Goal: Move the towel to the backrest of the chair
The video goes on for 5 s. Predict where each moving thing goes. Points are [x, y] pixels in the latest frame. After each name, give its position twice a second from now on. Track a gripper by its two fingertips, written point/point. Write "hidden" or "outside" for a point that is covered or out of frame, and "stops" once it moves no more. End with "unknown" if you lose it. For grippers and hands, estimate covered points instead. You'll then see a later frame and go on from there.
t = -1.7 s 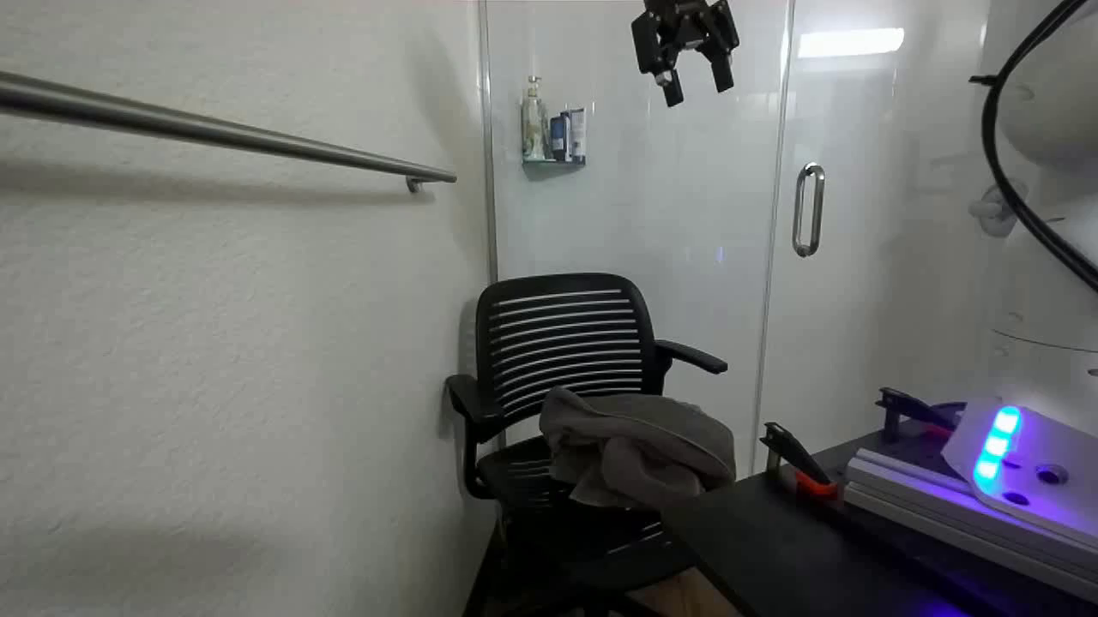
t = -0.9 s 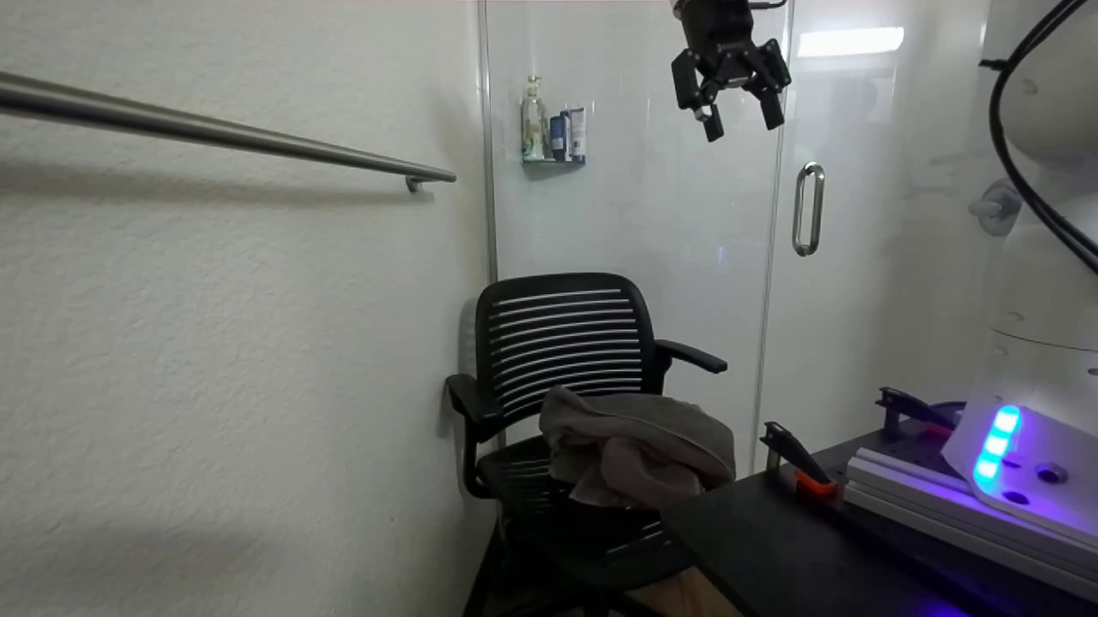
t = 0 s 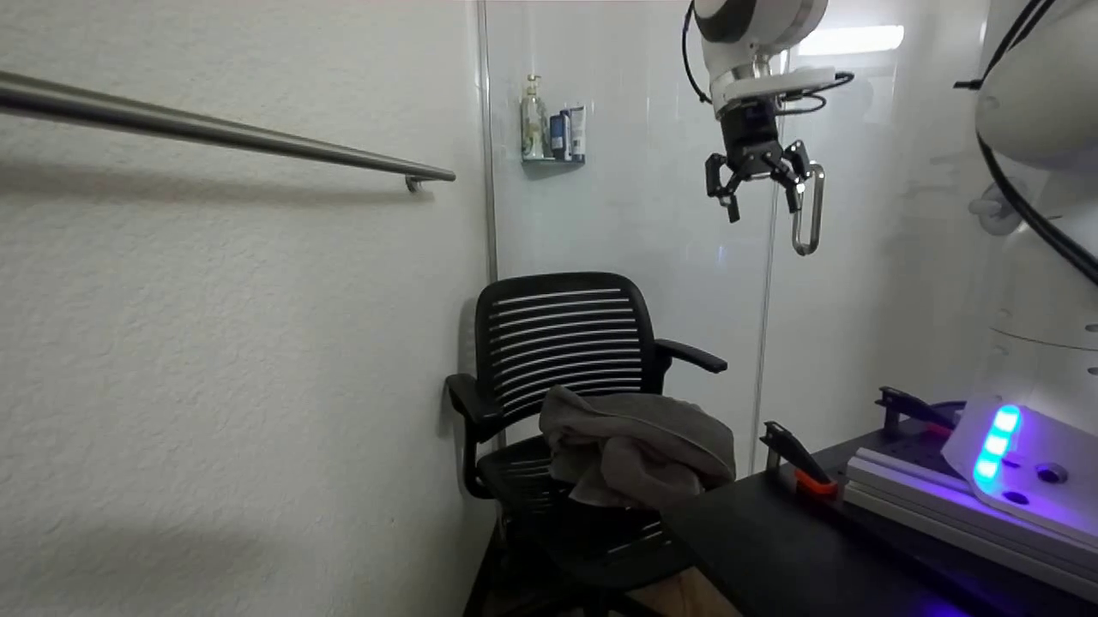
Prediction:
gripper: [792, 213]/[738, 222] [746, 250]/[703, 253] [739, 255]/[696, 260] [741, 311]/[697, 316] [713, 313]/[669, 313] [723, 341]/[679, 343] [703, 351]/[662, 356] [682, 337]/[643, 342] [675, 364]/[640, 367] [675, 388]/[645, 391] [669, 392]/[646, 402]

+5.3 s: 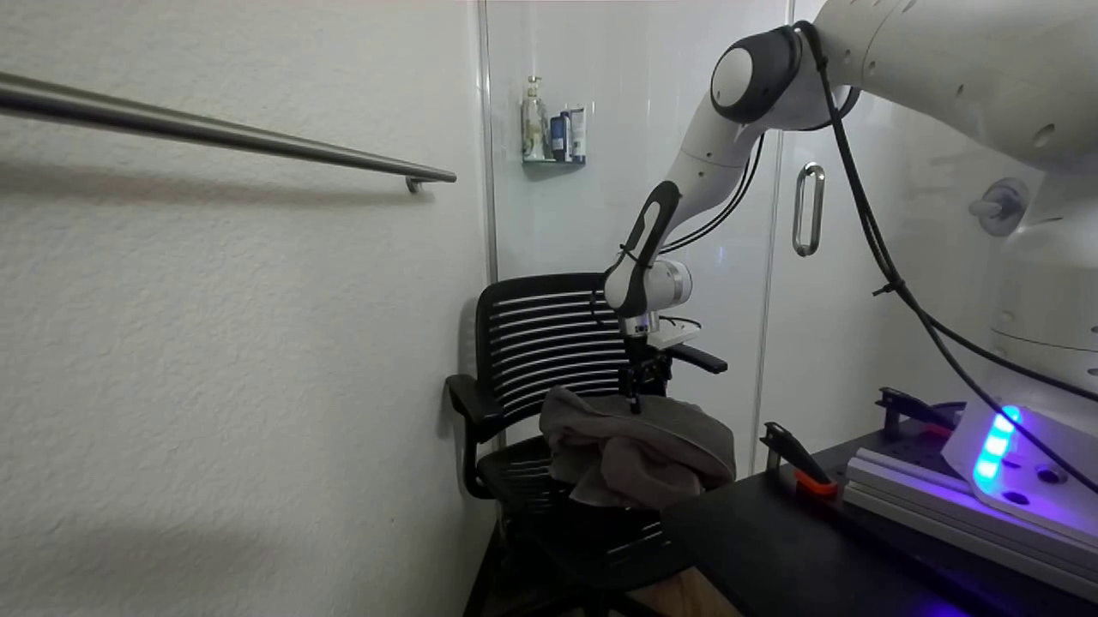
gray towel: [638, 447] [638, 449] [636, 445] [620, 417] [601, 363] [598, 324] [597, 324] [585, 304] [573, 285] [573, 297] [581, 330]
gripper: [661, 401]/[638, 413] [662, 418]/[648, 426] [654, 414]/[650, 415] [629, 352]/[626, 353] [603, 257]/[600, 259] [600, 203]/[597, 205] [603, 199]/[600, 201] [593, 150]/[589, 152] [566, 113]/[562, 114] [583, 160]/[579, 161] [598, 216]/[595, 217]

